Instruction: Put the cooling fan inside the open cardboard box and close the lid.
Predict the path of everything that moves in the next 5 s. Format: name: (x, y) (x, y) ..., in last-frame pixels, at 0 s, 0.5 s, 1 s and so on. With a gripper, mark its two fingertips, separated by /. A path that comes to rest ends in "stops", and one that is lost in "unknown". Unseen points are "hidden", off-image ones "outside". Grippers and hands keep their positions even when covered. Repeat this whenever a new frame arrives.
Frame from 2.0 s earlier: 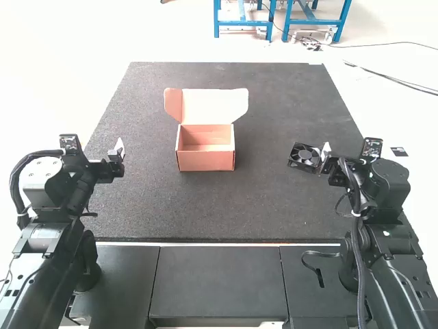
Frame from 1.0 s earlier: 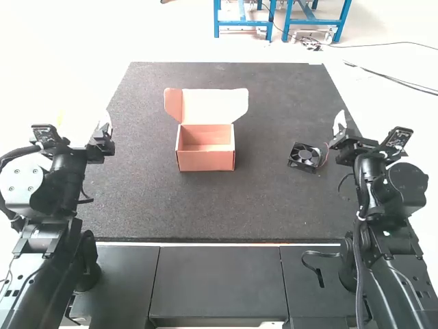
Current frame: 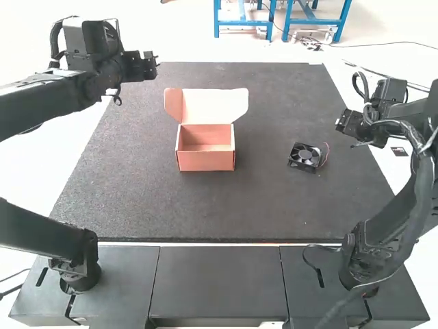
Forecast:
black cooling fan: (305, 157) (305, 157) (305, 157) (305, 157) (306, 156) (307, 160) (308, 166) (300, 160) (244, 153) (221, 139) (205, 132)
robot's left gripper: (124, 63)/(155, 59) (125, 58)/(156, 56) (128, 65)/(158, 62) (129, 65)/(159, 62) (129, 64)/(159, 62) (125, 63)/(155, 61) (125, 66)/(156, 64) (128, 85)/(158, 85) (142, 89)/(171, 90) (141, 85)/(171, 87) (129, 90)/(160, 91)
robot's right gripper: (339, 126)/(366, 135) (318, 145)/(344, 152) (314, 156)/(339, 162) (313, 161)/(338, 166) (319, 159)/(326, 160) (320, 160)/(320, 160) (320, 164)/(320, 164) (312, 154)/(312, 154) (256, 145)/(256, 145) (234, 132)/(234, 132) (214, 121)/(214, 121)

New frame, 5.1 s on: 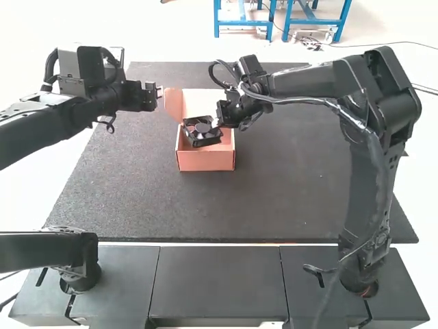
black cooling fan: (202, 131) (205, 136) (206, 137) (206, 143) (208, 149) stops
robot's left gripper: (127, 90)/(158, 90) (127, 95)/(157, 95) (127, 98)/(158, 98) (126, 103)/(156, 104) (126, 101)/(157, 102) (126, 96)/(155, 96) (115, 92)/(144, 90) (115, 91)/(144, 89) (115, 91)/(144, 89) (131, 89)/(158, 88) (148, 90)/(173, 91)
robot's right gripper: (214, 125)/(214, 125) (219, 127)/(219, 127) (219, 132)/(219, 132) (216, 132)/(220, 132) (210, 123)/(222, 123) (223, 86)/(242, 84) (232, 94)/(250, 91) (239, 95)/(252, 92) (245, 92)/(246, 92) (243, 92)/(243, 92) (242, 92)/(242, 92)

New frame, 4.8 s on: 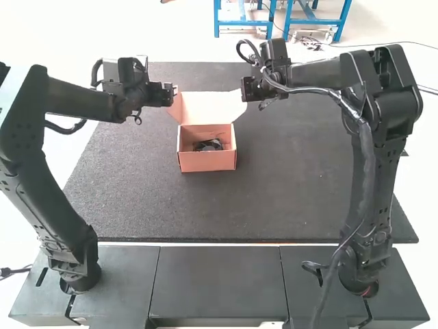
pink cardboard box: (207, 131) (207, 131) (207, 131) (207, 131) (208, 130) (209, 130) (206, 131) (202, 131) (198, 130) (198, 128) (200, 127)
robot's left gripper: (147, 88)/(173, 88) (152, 92)/(170, 92) (160, 93)/(164, 93) (165, 94)/(166, 94) (166, 94)/(167, 94) (174, 89)/(174, 89) (182, 107)/(183, 107) (177, 113)/(178, 113) (176, 102)/(177, 102) (155, 98)/(156, 98) (144, 105)/(146, 105)
robot's right gripper: (243, 92)/(243, 92) (242, 92)/(242, 92) (242, 92)/(242, 92) (241, 92)/(241, 92) (241, 92)/(241, 92) (239, 92)/(239, 92) (228, 106)/(228, 106) (226, 127)/(226, 127) (221, 109)/(221, 109) (226, 106)/(226, 106) (232, 101)/(232, 101)

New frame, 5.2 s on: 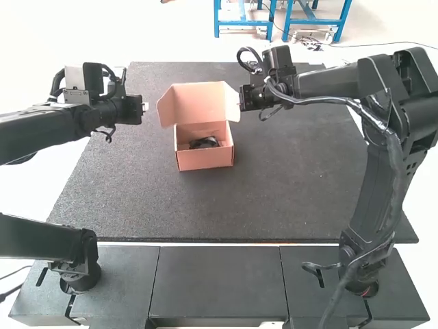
robot's left gripper: (144, 107)/(146, 107) (149, 101)/(151, 101) (149, 108)/(165, 107) (155, 108)/(170, 107) (168, 109)/(175, 109) (169, 109)/(170, 109) (169, 107)/(169, 107) (163, 108)/(169, 108) (155, 107)/(177, 109) (138, 94)/(160, 94) (137, 97)/(160, 97)
robot's right gripper: (237, 100)/(237, 100) (237, 105)/(237, 105) (236, 106)/(236, 106) (236, 109)/(236, 109) (236, 108)/(236, 108) (236, 109)/(236, 109) (236, 109)/(236, 109) (236, 111)/(236, 111) (236, 110)/(236, 110) (233, 111)/(233, 111) (232, 111)/(232, 111)

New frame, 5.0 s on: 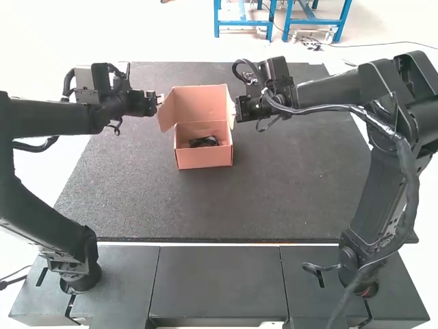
pink cardboard box: (201, 126) (201, 127) (201, 128) (201, 128) (201, 129) (200, 133) (199, 138) (200, 142) stops
robot's left gripper: (137, 97)/(160, 97) (142, 111)/(164, 112) (150, 112)/(165, 113) (161, 110)/(162, 110) (168, 105)/(168, 105) (182, 117)/(182, 117) (178, 130)/(178, 130) (174, 136)/(174, 136) (176, 127)/(176, 127) (192, 79)/(192, 79) (206, 95)/(206, 95)
robot's right gripper: (232, 111)/(232, 111) (233, 115)/(233, 115) (232, 113)/(232, 113) (231, 107)/(231, 107) (230, 108)/(230, 108) (222, 121)/(222, 121) (224, 136)/(224, 136) (223, 145)/(223, 145) (212, 148)/(228, 143) (212, 138)/(235, 131) (222, 130)/(246, 123)

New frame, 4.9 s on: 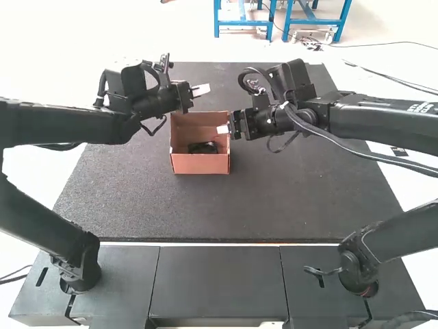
robot's left gripper: (204, 88)/(204, 88) (207, 112)/(207, 112) (210, 124)/(210, 124) (202, 73)/(202, 73) (197, 114)/(197, 114) (197, 127)/(197, 127) (200, 143)/(200, 143) (199, 148)/(199, 148) (199, 152)/(199, 152) (198, 151)/(198, 151) (181, 118)/(181, 118)
robot's right gripper: (221, 130)/(244, 123) (222, 131)/(246, 123) (222, 133)/(245, 126) (222, 141)/(245, 134) (221, 142)/(243, 135) (222, 147)/(244, 140) (222, 148)/(244, 141) (224, 147)/(246, 141) (223, 142)/(246, 138) (224, 135)/(247, 131) (279, 91)/(312, 83)

